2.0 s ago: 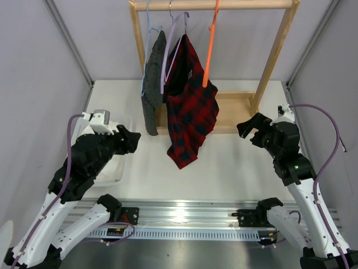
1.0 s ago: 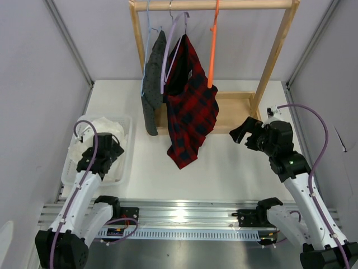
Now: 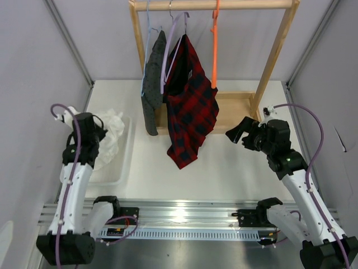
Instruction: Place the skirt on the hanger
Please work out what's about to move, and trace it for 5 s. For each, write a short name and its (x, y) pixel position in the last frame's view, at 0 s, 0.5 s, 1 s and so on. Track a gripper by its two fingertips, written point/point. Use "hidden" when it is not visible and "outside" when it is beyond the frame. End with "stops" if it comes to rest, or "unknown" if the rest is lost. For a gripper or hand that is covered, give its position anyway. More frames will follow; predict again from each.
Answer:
white skirt: (101, 140) (109, 113) (139, 111) (188, 133) (203, 133) (209, 164) stops
robot's left gripper: (99, 130)/(99, 130) (97, 99)/(97, 99) (126, 99)/(126, 99) (186, 115)/(186, 115) (204, 122)/(206, 124) (186, 139)/(193, 145) (210, 175)/(218, 184) (243, 187)/(249, 201) (239, 179)/(244, 192) (237, 183)/(239, 195) (244, 184)/(246, 197)
robot's right gripper: (227, 133)/(242, 138) (226, 123)/(242, 128) (228, 118)/(244, 123) (234, 116)/(251, 121) (240, 115)/(257, 122) (236, 132)/(252, 139) (237, 151)/(253, 160) (254, 139)/(268, 151) (257, 139)/(270, 152) stops

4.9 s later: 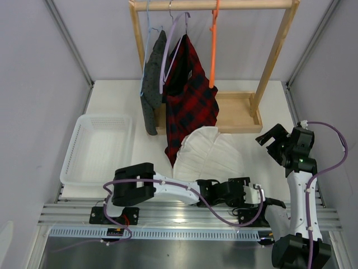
white skirt: (209, 165) (209, 165) (208, 164) (205, 163) (201, 164) (198, 164) (197, 164) (197, 164) (196, 164) (196, 163) (202, 158)
robot's left gripper: (244, 184)/(246, 198) (242, 185)/(243, 198) (237, 183)/(237, 183) (226, 141)/(226, 141) (191, 147)/(191, 147) (180, 155)/(180, 155) (181, 151)/(181, 151) (182, 150)/(182, 150) (181, 150)/(181, 150) (181, 149)/(181, 149) (188, 136)/(188, 136)
robot's right gripper: (257, 139)/(270, 152) (257, 139)/(270, 152) (257, 139)/(269, 152) (247, 139)/(260, 150) (222, 148)/(236, 154) (211, 169)/(223, 170) (211, 184)/(220, 185) (209, 176)/(216, 178) (208, 177)/(214, 178) (213, 174)/(213, 174) (238, 140)/(238, 140)

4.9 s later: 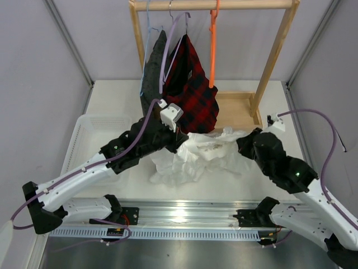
white skirt: (200, 157) (217, 162) (214, 173) stops
robot's left gripper: (188, 136)/(188, 136) (190, 140)/(190, 140) (181, 154)/(188, 157) (189, 141)/(196, 148) (197, 78)/(215, 84) (206, 52)/(227, 53) (201, 51)/(212, 51) (205, 48)/(206, 48) (205, 46)/(206, 46) (205, 43)/(206, 43) (205, 55)/(206, 56)
robot's right gripper: (238, 139)/(238, 139) (245, 135)/(245, 135) (237, 161)/(237, 161) (236, 154)/(239, 154) (232, 151)/(240, 154) (228, 150)/(236, 153) stops

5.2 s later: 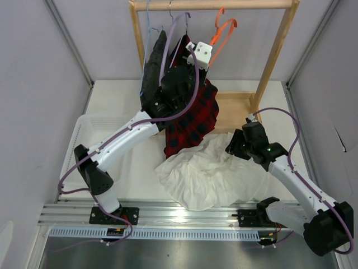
orange hanger: (208, 54) (208, 83) (192, 126) (187, 149) (186, 163) (189, 157) (193, 157) (206, 156) (214, 160) (220, 163) (224, 166)
robot's left gripper: (204, 60)/(204, 60) (193, 89)/(194, 89) (173, 130)/(174, 131) (165, 152)/(165, 153) (166, 163)/(166, 163) (170, 158)/(170, 158) (174, 158)/(174, 158) (187, 157)/(187, 157) (200, 160)/(200, 161) (205, 163)/(206, 164) (207, 165)/(207, 165)
robot's right gripper: (227, 149)/(234, 152) (228, 148)/(238, 152) (233, 146)/(243, 150) (237, 151)/(243, 153) (232, 157)/(238, 159) (233, 156)/(233, 156) (233, 148)/(233, 148) (232, 152)/(232, 152) (232, 154)/(232, 154) (231, 157)/(231, 157) (227, 155)/(235, 156)

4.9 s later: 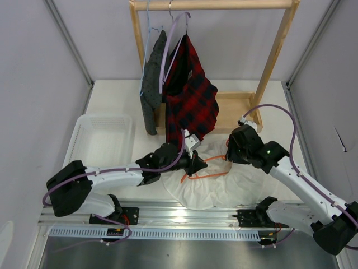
robot's left gripper: (207, 164)/(207, 165) (207, 165)/(208, 166) (207, 165)/(208, 165) (208, 165)/(209, 166) (208, 163)/(208, 164) (209, 164)/(210, 164) (199, 148)/(208, 154) (196, 147)/(206, 152) (197, 157)/(205, 161) (202, 161)/(202, 161) (190, 164)/(190, 164)
robot's right gripper: (226, 156)/(236, 157) (224, 147)/(233, 148) (223, 145)/(231, 146) (223, 145)/(230, 145) (223, 152)/(230, 152) (230, 151)/(230, 151) (231, 153)/(231, 153) stops

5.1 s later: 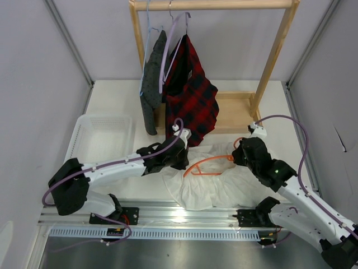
white skirt: (222, 176) (220, 177) (220, 176) (219, 176) (219, 176) (219, 176) (214, 171) (210, 171) (205, 171) (203, 174) (202, 175)
orange hanger: (229, 165) (230, 160) (230, 160) (230, 160) (231, 160) (231, 160) (223, 162) (217, 157) (214, 155) stops
robot's left gripper: (188, 163)/(188, 163) (181, 166)/(181, 166) (180, 163)/(180, 163) (178, 157)/(178, 157) (178, 159)/(178, 159) (179, 156)/(179, 156) (183, 143)/(183, 143) (198, 142)/(198, 142) (205, 144)/(205, 144) (202, 138)/(209, 145) (191, 138)/(197, 147)
robot's right gripper: (235, 152)/(235, 152) (237, 149)/(237, 149) (237, 149)/(237, 149) (237, 148)/(237, 148) (239, 148)/(239, 148) (239, 149)/(239, 149) (230, 150)/(230, 150) (223, 142)/(223, 142) (217, 139)/(217, 139) stops

